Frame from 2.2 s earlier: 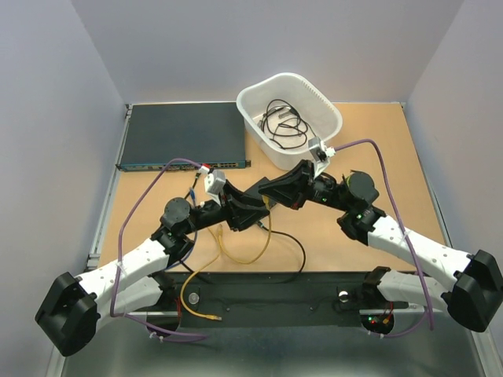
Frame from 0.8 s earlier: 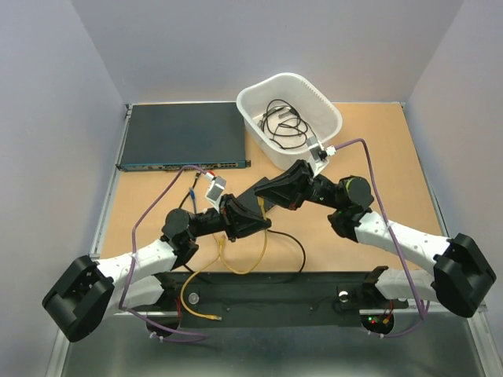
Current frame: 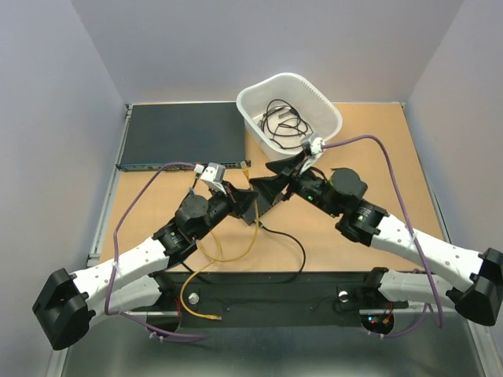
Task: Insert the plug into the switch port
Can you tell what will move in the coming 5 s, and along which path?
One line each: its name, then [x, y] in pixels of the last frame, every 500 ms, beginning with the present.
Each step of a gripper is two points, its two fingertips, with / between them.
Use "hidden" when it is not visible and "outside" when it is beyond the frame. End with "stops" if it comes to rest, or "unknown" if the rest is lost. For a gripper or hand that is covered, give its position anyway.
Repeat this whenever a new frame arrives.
yellow ethernet cable: [256, 232] [256, 229] [256, 229] [256, 229] [256, 229] [281, 243] [295, 275] stops
robot's left gripper: [256, 191]/[256, 191] [254, 187]/[254, 187] [254, 188]/[254, 188] [254, 188]/[254, 188] [254, 188]/[254, 188] [249, 186]/[261, 189] [245, 181]/[259, 183] [235, 173]/[247, 173] [247, 173]/[257, 174] [254, 178]/[263, 180] [257, 177]/[265, 179]
robot's right gripper: [251, 176]/[266, 163] [244, 174]/[256, 166] [241, 172]/[253, 165] [242, 170]/[247, 166] [243, 169]/[245, 168] [288, 177]/[289, 177] [294, 218]/[296, 217] [294, 215]/[295, 215] [280, 212]/[281, 211] stops

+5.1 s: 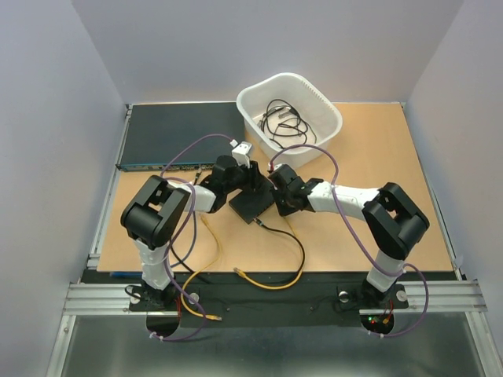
yellow ethernet cable: [297, 277] [297, 277] [297, 276] [298, 274] [299, 273] [301, 271] [303, 270] [307, 271] [307, 270] [307, 269] [313, 265]
robot's left gripper: [258, 176]/[266, 179] [257, 176]/[266, 179] [259, 176]/[267, 179] [261, 176]/[268, 179] [262, 177]/[269, 180] [264, 178]/[270, 181] [268, 180]/[274, 184] [264, 184]/[271, 187] [263, 183]/[270, 186] stops
robot's right gripper: [281, 212]/[282, 211] [283, 210]/[284, 210] [283, 209]/[284, 209] [282, 208]/[283, 208] [281, 210]/[282, 209] [284, 208]/[285, 208] [286, 210]/[287, 209] [285, 211]/[286, 210] [280, 212]/[281, 211] [281, 209]/[281, 208] [283, 202]/[286, 200]

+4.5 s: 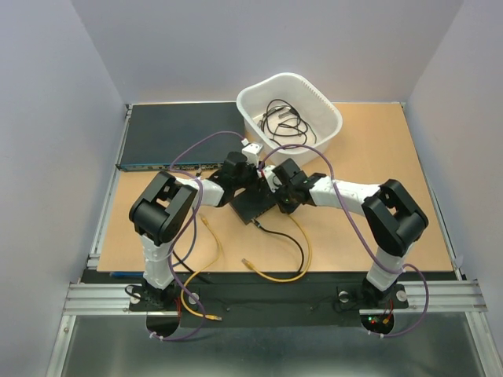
yellow ethernet cable: [191, 276] [191, 276] [191, 276] [191, 276] [191, 276] [192, 276] [196, 264] [217, 266] [262, 270] [278, 271] [283, 271]
robot's left gripper: [263, 181]/[270, 183] [261, 181]/[268, 183] [259, 184]/[266, 185] [218, 155]/[229, 154] [176, 177]/[187, 171] [174, 189]/[184, 182] [174, 191]/[183, 184] [179, 191]/[187, 186] [214, 188]/[219, 190] [233, 201]/[235, 206] [236, 206]/[237, 212]
robot's right gripper: [281, 209]/[281, 208] [283, 202]/[286, 200] [273, 183]/[280, 179] [224, 221]/[229, 215] [203, 226]/[209, 220] [206, 218]/[212, 213] [209, 211]/[211, 210] [219, 217]/[220, 217] [232, 221]/[232, 220] [243, 222]/[243, 221] [243, 221]/[243, 220]

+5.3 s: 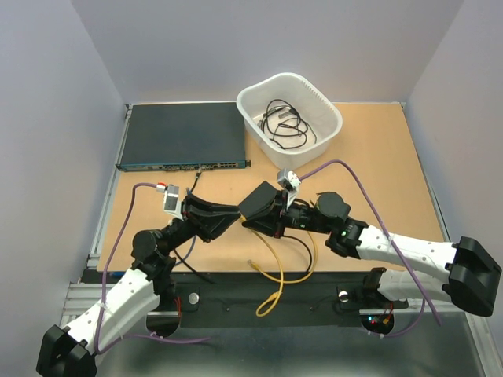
yellow ethernet cable: [281, 271] [281, 270] [281, 270] [281, 270] [279, 269] [285, 256] [292, 249] [295, 248] [296, 248] [298, 248] [302, 248]
robot's left gripper: [239, 207]/[240, 212] [240, 205]/[241, 209] [240, 204]/[242, 210] [239, 204]/[241, 209] [241, 208]/[242, 209] [238, 198]/[239, 198] [234, 194]/[235, 193] stops
robot's right gripper: [242, 222]/[242, 221] [242, 222]/[242, 221] [242, 223]/[242, 222] [242, 223]/[242, 222] [240, 222]/[240, 221] [244, 205]/[252, 194] [248, 203]/[258, 194] [237, 206]/[245, 197] [236, 207]/[241, 201] stops

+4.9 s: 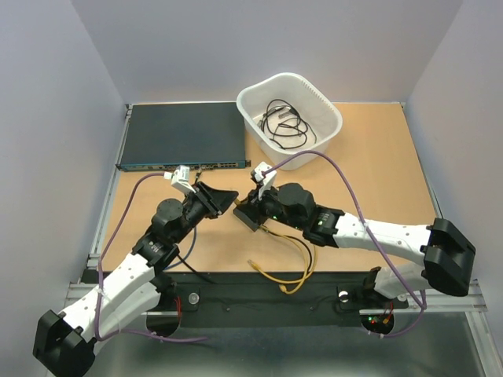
yellow ethernet cable: [299, 248] [312, 255] [324, 265] [330, 273] [326, 274] [321, 267] [318, 262] [316, 258] stops
robot's left gripper: [232, 192]/[236, 191] [226, 190]/[235, 188] [223, 190]/[233, 188] [230, 185]/[239, 182] [237, 189]/[245, 186] [241, 191]/[249, 188] [245, 195]/[253, 193] stops
robot's right gripper: [237, 205]/[238, 203] [245, 215]/[246, 214] [287, 204]/[289, 203] [297, 218]/[299, 217] [280, 225]/[282, 224] [273, 222]/[275, 221] [273, 229]/[274, 228] [270, 227]/[271, 226] stops

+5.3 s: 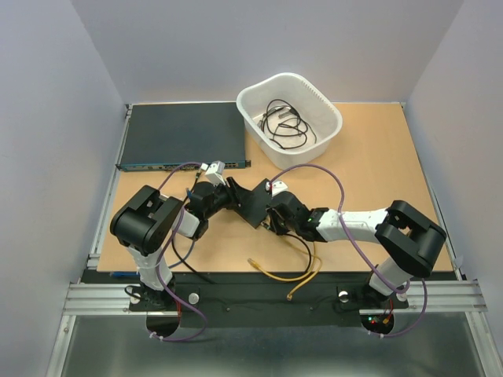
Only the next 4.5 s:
yellow ethernet cable: [317, 257] [315, 255] [311, 251] [311, 247] [312, 245] [313, 245] [317, 248] [321, 249] [325, 246] [321, 245]
robot's left gripper: [247, 193]/[254, 192] [250, 190]/[258, 191] [255, 188]/[262, 189] [267, 200]/[272, 201] [258, 177]/[267, 178] [249, 179]/[258, 180] [250, 185]/[257, 185] [252, 193]/[260, 194] [254, 192]/[262, 193] [249, 191]/[256, 192]
robot's right gripper: [272, 223]/[274, 223] [272, 222]/[274, 221] [271, 221]/[273, 220] [267, 216]/[269, 215] [267, 214]/[268, 213] [267, 213]/[269, 212] [268, 216]/[269, 215] [272, 224]/[274, 222] [271, 222]/[273, 221] [268, 222]/[269, 220]

